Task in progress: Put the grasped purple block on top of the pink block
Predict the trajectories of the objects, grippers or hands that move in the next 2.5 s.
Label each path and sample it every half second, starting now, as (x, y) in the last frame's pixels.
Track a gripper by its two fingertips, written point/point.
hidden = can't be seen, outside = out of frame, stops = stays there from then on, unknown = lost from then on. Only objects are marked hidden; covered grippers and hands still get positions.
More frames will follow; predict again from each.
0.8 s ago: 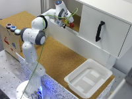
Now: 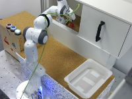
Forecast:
gripper: (71, 19)/(69, 18) (72, 21)/(70, 20) (72, 20)/(70, 19) (73, 19)/(69, 18) (69, 17)/(64, 15) (62, 19)/(57, 17)

